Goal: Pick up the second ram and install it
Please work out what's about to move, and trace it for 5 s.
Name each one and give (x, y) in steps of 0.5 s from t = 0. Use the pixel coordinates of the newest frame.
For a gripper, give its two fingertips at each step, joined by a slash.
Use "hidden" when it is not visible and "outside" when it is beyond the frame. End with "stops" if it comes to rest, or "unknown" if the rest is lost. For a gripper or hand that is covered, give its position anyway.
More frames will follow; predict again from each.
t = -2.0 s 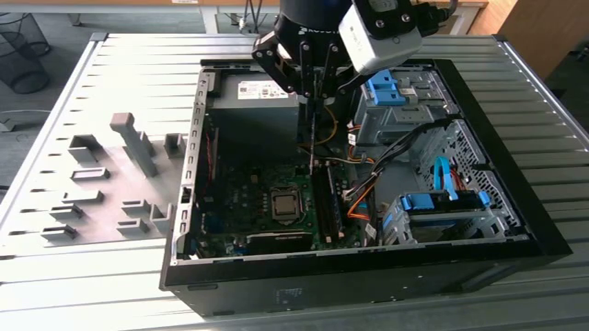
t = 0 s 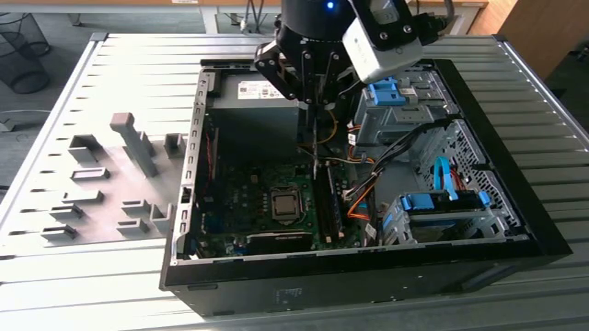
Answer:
blue RAM stick: (316, 130) (316, 133) (316, 135) (316, 137) (316, 139) (316, 141) (316, 142) stops
gripper: (316, 126)/(312, 126) (315, 129)/(312, 129) (316, 131)/(312, 131) (316, 133)/(312, 133) (316, 135)/(313, 135) (316, 136)/(313, 136) (316, 138)/(313, 138) stops

